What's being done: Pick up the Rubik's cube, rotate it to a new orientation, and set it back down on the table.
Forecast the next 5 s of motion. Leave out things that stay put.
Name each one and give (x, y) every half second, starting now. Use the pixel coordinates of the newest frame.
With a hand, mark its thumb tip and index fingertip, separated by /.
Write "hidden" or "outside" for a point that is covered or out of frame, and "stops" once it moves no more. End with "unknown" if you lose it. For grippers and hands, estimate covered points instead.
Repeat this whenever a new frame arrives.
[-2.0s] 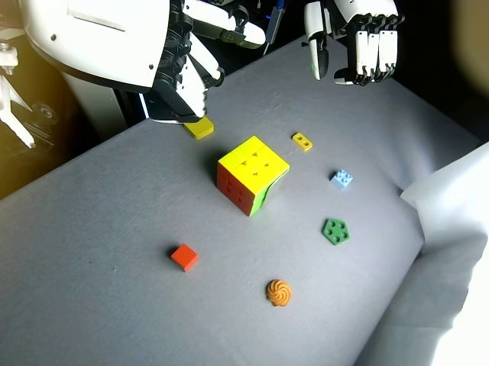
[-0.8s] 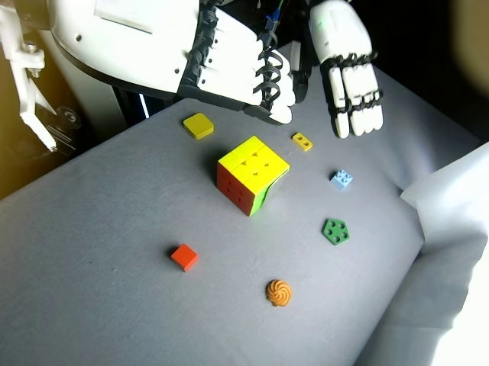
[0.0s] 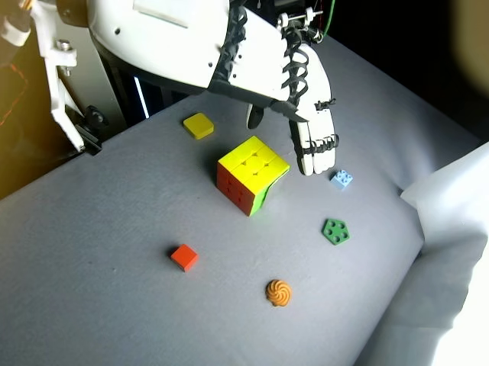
left robot hand: (246, 64)/(306, 67) (241, 73)/(304, 79) (238, 76)/(301, 82) (238, 76)/(301, 82) (238, 75)/(300, 81) (238, 75)/(300, 81) (237, 75)/(300, 81) (236, 77)/(298, 83) (236, 77)/(298, 83) (224, 87)/(288, 95) (218, 91)/(282, 103)
right robot hand: (251, 127)/(307, 173) (247, 135)/(301, 184) (238, 143)/(290, 194) (241, 148)/(292, 199) (238, 150)/(289, 204) (236, 152)/(286, 208) (235, 153)/(285, 210) (235, 154)/(284, 209) (235, 155)/(276, 203) (237, 154)/(276, 199) (245, 148)/(286, 196)

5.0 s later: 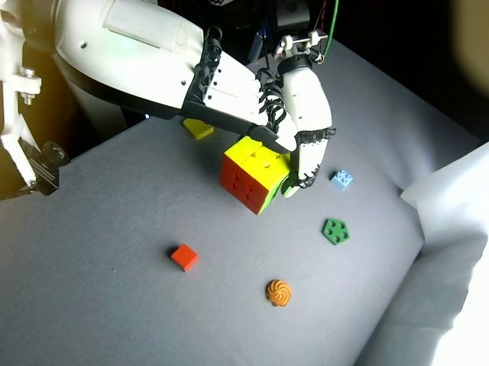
Rubik's cube: (257, 171) (260, 168) (267, 169) (267, 168) (267, 167) (267, 167) (267, 167) (268, 167) (269, 166) (271, 165) (279, 164)
left robot hand: (218, 91)/(282, 103) (210, 95)/(283, 109) (197, 122)/(274, 116) (198, 126)/(269, 118) (199, 129)/(264, 119) (201, 140)/(265, 129) (205, 144)/(267, 132) (197, 149)/(259, 138) (188, 149)/(250, 138) (185, 151)/(244, 142) (196, 160)/(248, 152)
right robot hand: (245, 148)/(286, 196) (249, 143)/(291, 193) (251, 143)/(300, 193) (251, 142)/(300, 193) (251, 141)/(301, 193) (251, 141)/(301, 193) (251, 141)/(302, 193) (250, 141)/(302, 193) (250, 140)/(301, 193) (251, 141)/(305, 192) (257, 146)/(315, 191)

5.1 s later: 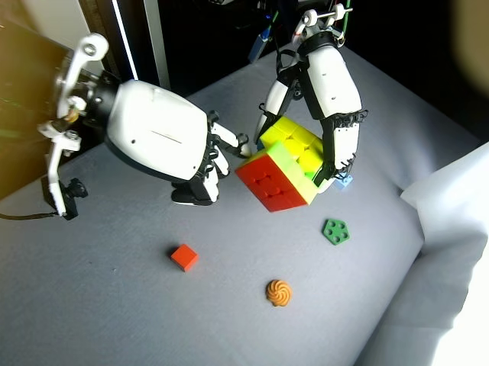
left robot hand: (199, 162)/(249, 154) (204, 163)/(255, 155) (207, 159)/(258, 150) (196, 155)/(250, 146) (184, 157)/(242, 150) (185, 161)/(241, 154) (189, 164)/(245, 155) (191, 168)/(247, 160) (192, 175)/(246, 168) (200, 157)/(259, 145) (209, 138)/(273, 121)
right robot hand: (258, 146)/(317, 191) (257, 146)/(316, 191) (258, 146)/(318, 191) (255, 145)/(314, 192) (253, 145)/(312, 192) (254, 144)/(314, 192) (256, 143)/(318, 192) (259, 143)/(323, 191) (262, 143)/(328, 190) (259, 143)/(322, 191) (256, 143)/(316, 191)

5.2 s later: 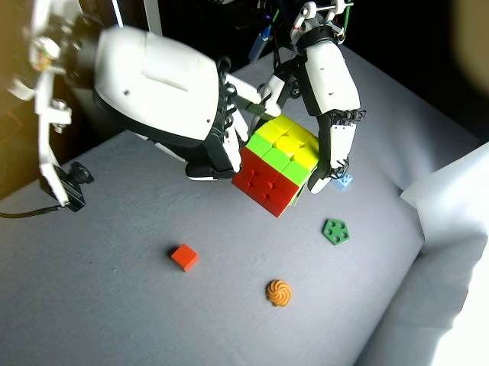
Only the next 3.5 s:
Rubik's cube: (276, 165) (275, 166) (269, 168) (265, 169) (263, 169) (261, 173) stops
left robot hand: (212, 131)/(278, 112) (211, 143)/(294, 119) stops
right robot hand: (255, 143)/(313, 191) (255, 144)/(313, 192) (253, 147)/(298, 194) (252, 150)/(289, 196) (251, 151)/(286, 196) (245, 148)/(289, 200) (235, 139)/(298, 203) (241, 116)/(316, 189)

